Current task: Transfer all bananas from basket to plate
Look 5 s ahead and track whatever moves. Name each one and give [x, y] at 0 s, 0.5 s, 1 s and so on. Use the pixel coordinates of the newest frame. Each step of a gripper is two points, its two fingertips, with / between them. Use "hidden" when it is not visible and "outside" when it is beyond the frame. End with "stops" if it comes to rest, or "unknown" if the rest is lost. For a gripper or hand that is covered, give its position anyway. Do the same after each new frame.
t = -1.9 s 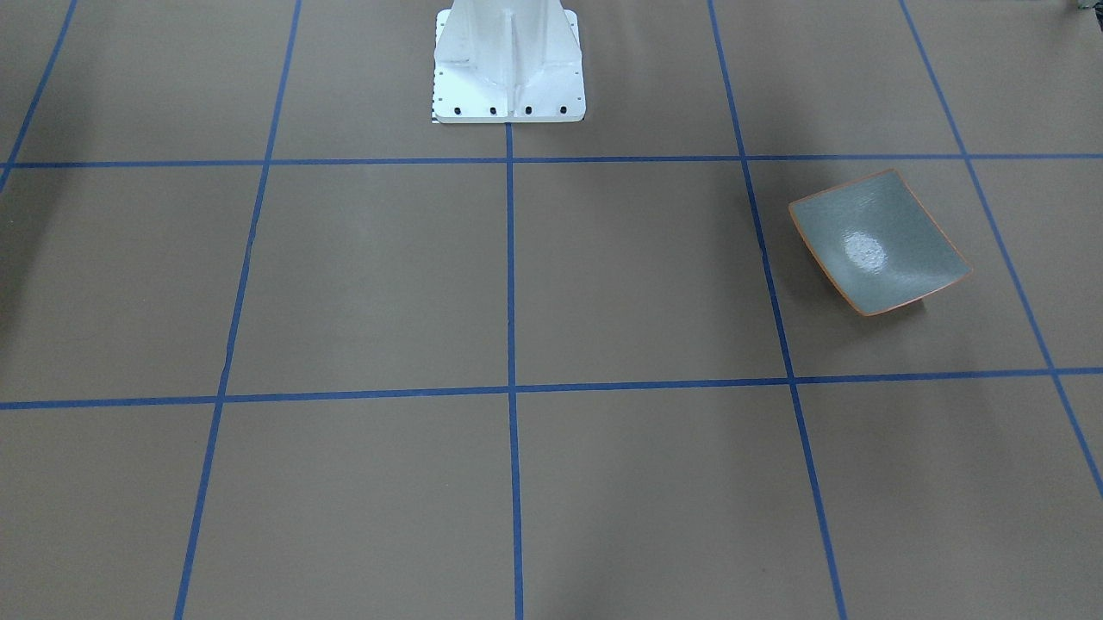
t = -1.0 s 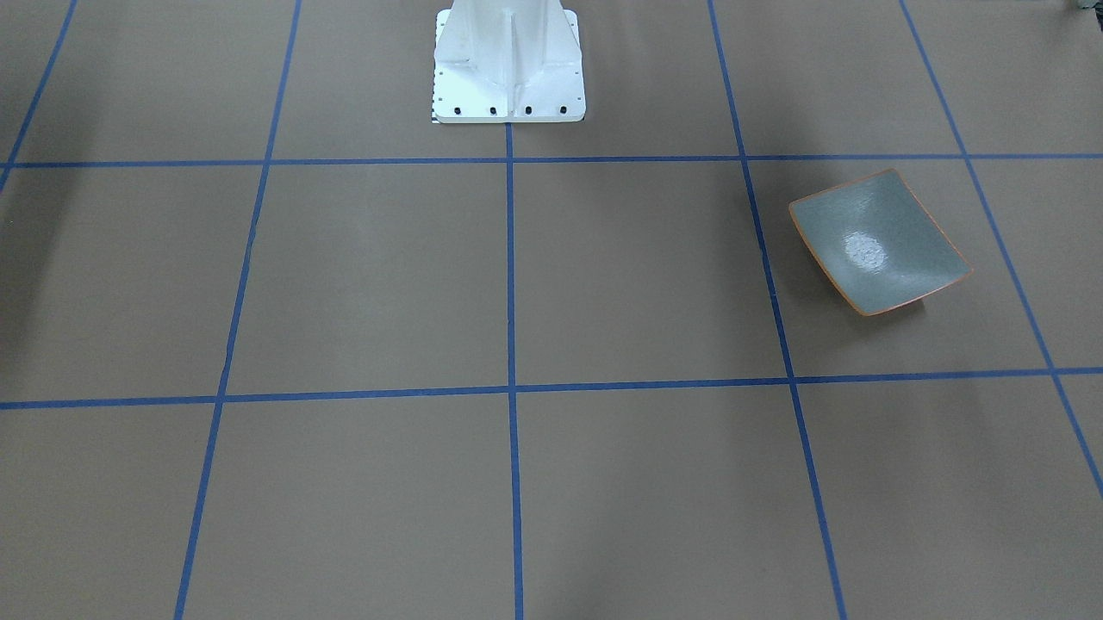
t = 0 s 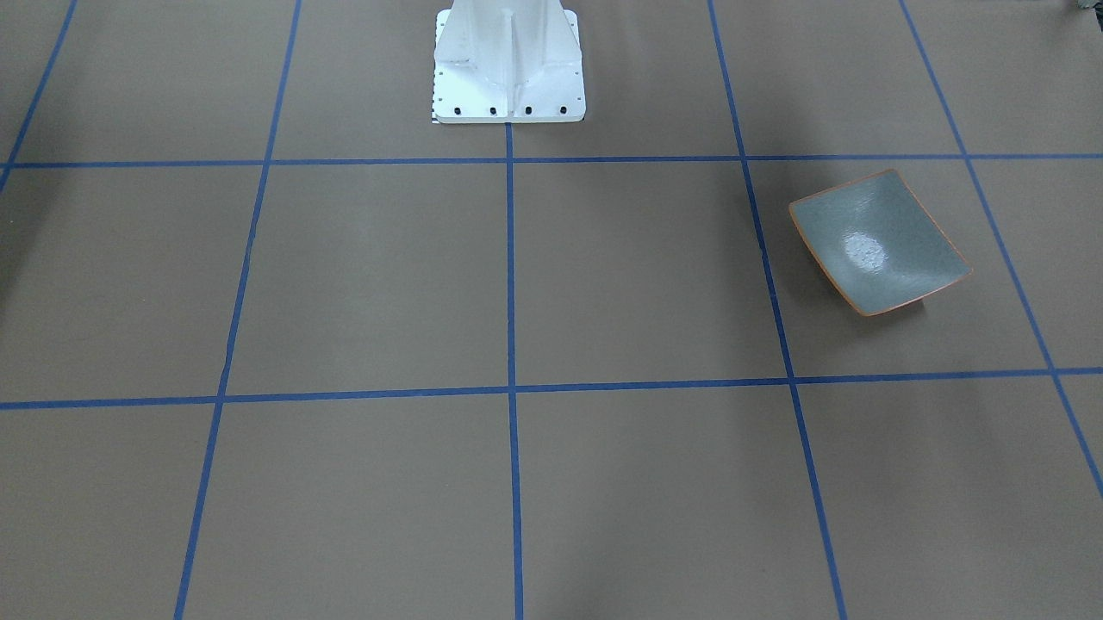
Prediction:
slender yellow banana: hidden hidden hidden hidden hidden hidden hidden hidden [10, 308] [63, 294] [164, 267]
robot's left gripper: outside outside outside outside outside outside outside outside outside/[1094, 253] [956, 311]/[886, 268] [728, 250]/[669, 197]
robot's right gripper: outside outside outside outside outside outside outside outside outside [5, 373]/outside [145, 301]/[122, 298]

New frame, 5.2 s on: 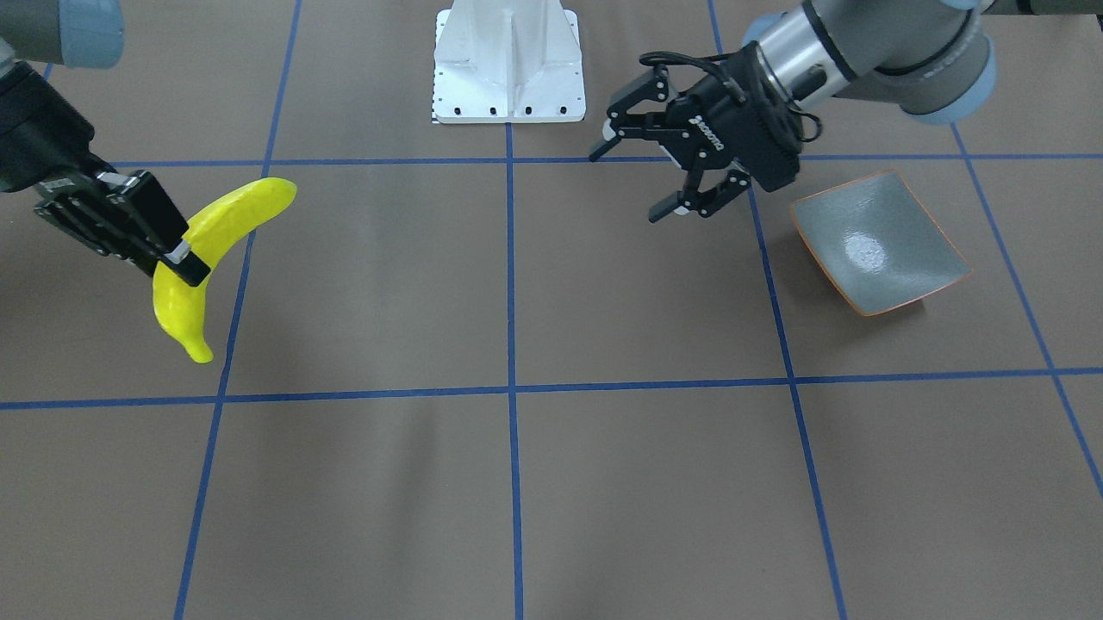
slender yellow banana: [203, 257] [319, 220] [426, 185] [448, 175] [469, 166] [543, 176] [647, 198] [751, 221] [810, 232] [840, 238] [859, 240]
robot's left gripper: [655, 218]/[600, 162] [561, 164]/[511, 101] [517, 140]/[466, 75] [511, 135]/[462, 70] [490, 120]/[468, 91] [511, 134]/[490, 108] [608, 155]/[589, 135] [738, 188]/[719, 173] [835, 205]/[813, 194] [870, 202]/[848, 192] [883, 203]/[851, 186]
robot's right gripper: [200, 281]/[176, 281] [335, 236]/[312, 242] [438, 191]/[414, 201] [473, 159]/[449, 172] [477, 152]/[453, 166] [466, 142]/[408, 178] [361, 239]/[301, 255] [209, 319]/[137, 319] [17, 321]/outside outside outside

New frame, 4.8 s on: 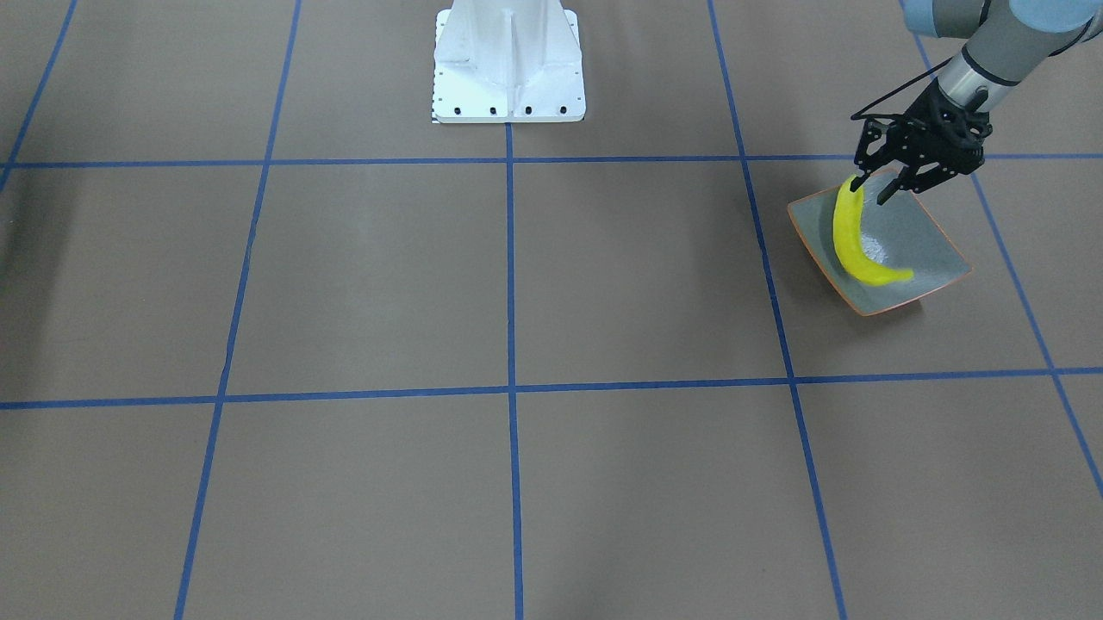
robot's left gripper: [877, 202]/[853, 191] [897, 201]/[846, 171] [901, 196]/[850, 162] [899, 197]/[848, 162] [899, 197]/[848, 163] [899, 198]/[848, 164] [899, 198]/[848, 164] [898, 199]/[847, 165] [893, 203]/[842, 168] [860, 223]/[807, 187] [766, 242]/[713, 199]

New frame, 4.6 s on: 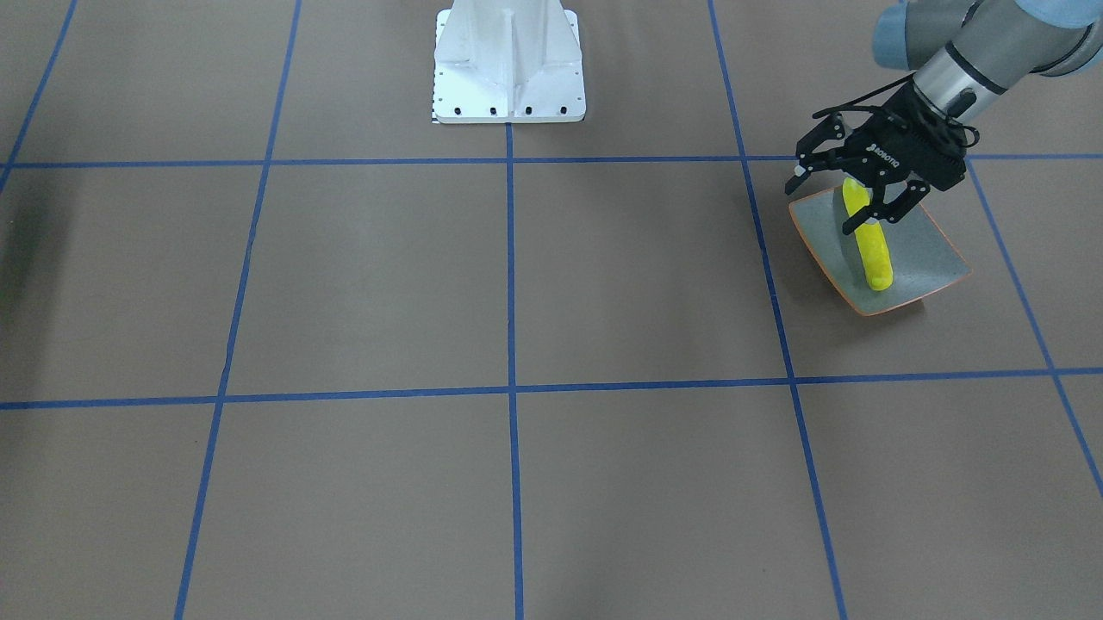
thick yellow banana: hidden hidden [214, 226] [269, 214] [370, 192] [443, 173] [463, 160] [474, 149] [479, 143] [553, 170] [630, 191]
robot's left gripper: [841, 231]/[787, 194] [716, 234]/[664, 187] [602, 185]/[549, 127] [567, 164]/[514, 102] [547, 144]/[496, 79] [532, 129]/[481, 62] [522, 131]/[472, 68] [492, 118]/[458, 76] [483, 102]/[462, 76] [525, 121]/[505, 99] [633, 166]/[615, 151]
robot's right gripper: outside outside [100, 273]/[76, 271] [287, 238]/[259, 238] [399, 207]/[367, 213] [450, 189]/[418, 197] [474, 175]/[441, 184] [481, 170]/[447, 179] [482, 164]/[421, 183] [417, 166]/[349, 186] [269, 243]/[200, 253]

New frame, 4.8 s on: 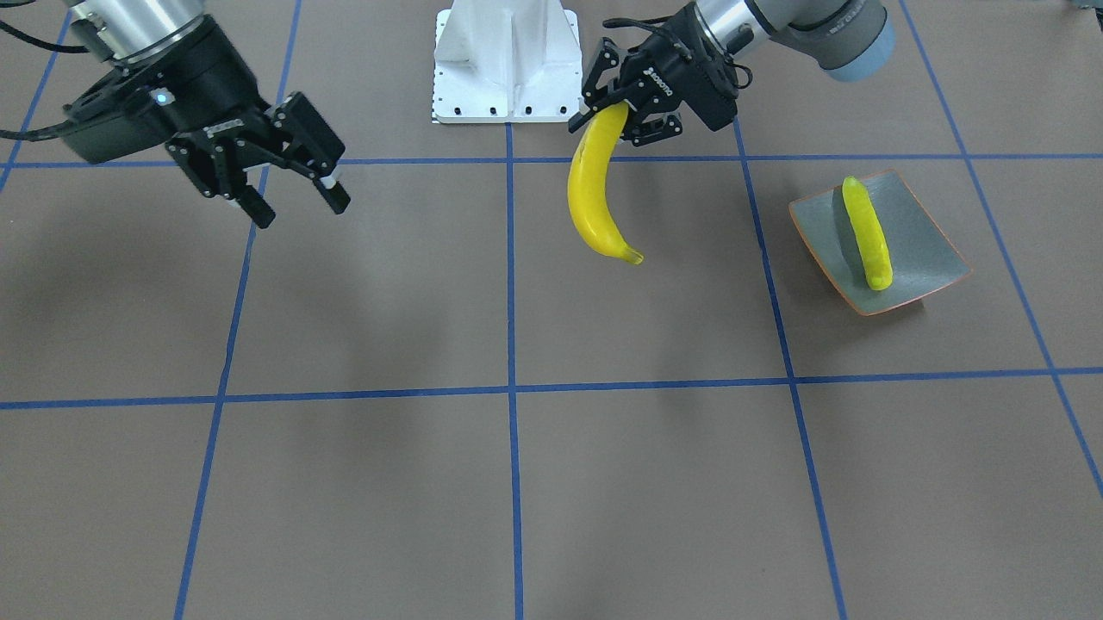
slender yellow banana: [869, 234] [869, 234] [869, 234] [869, 234] [880, 229] [891, 223] stops
thick yellow banana: [595, 186] [677, 197] [759, 208] [841, 219] [854, 227] [866, 236] stops
robot's left gripper: [587, 147]/[568, 129] [696, 181]/[678, 168] [793, 191]/[773, 179] [846, 192]/[826, 182] [864, 202]/[833, 185] [883, 198]/[832, 164] [874, 203]/[823, 162] stops
robot's right gripper: [345, 208]/[278, 222] [165, 282]/[91, 288] outside outside outside outside outside outside outside outside outside

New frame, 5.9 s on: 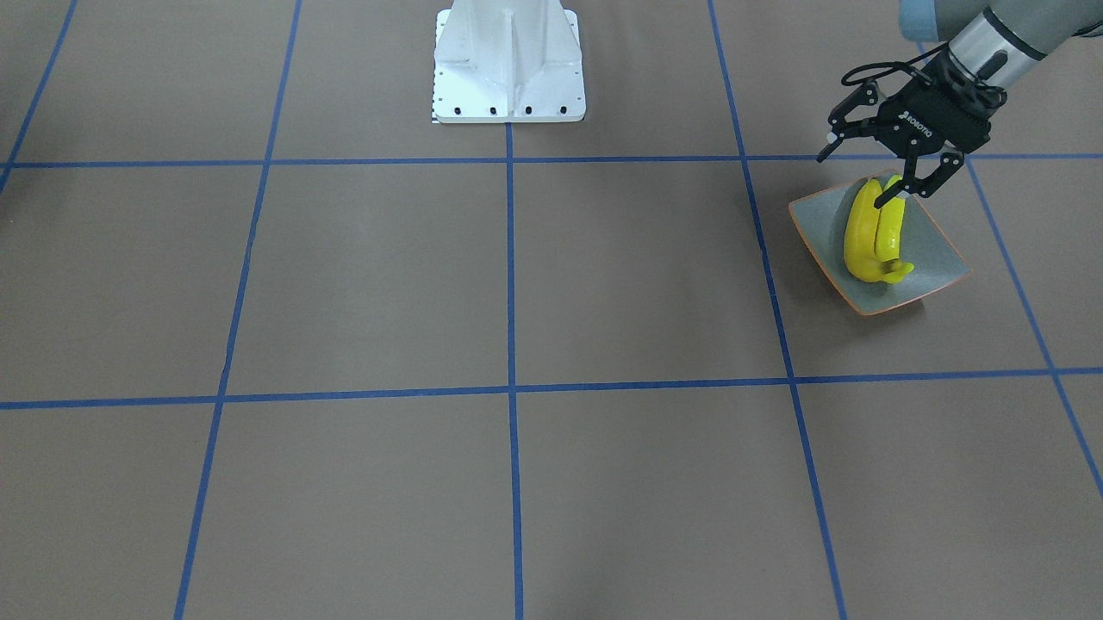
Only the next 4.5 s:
curved yellow banana: hidden hidden hidden hidden hidden [234, 282] [341, 230] [449, 178] [471, 165] [482, 157]
robot's left gripper: [873, 205]/[821, 163] [873, 206]/[821, 164] [845, 216]/[792, 173] [724, 217]/[672, 168] [592, 177]/[539, 121] [522, 144]/[468, 83] [512, 137]/[458, 75] [509, 135]/[457, 73] [493, 125]/[461, 88] [491, 123]/[469, 98]
robot's right gripper: outside outside outside outside [28, 336]/[2, 329] [259, 297]/[233, 292] [407, 220]/[381, 221] [475, 176]/[447, 181] [485, 151]/[457, 159] [491, 127]/[437, 147]

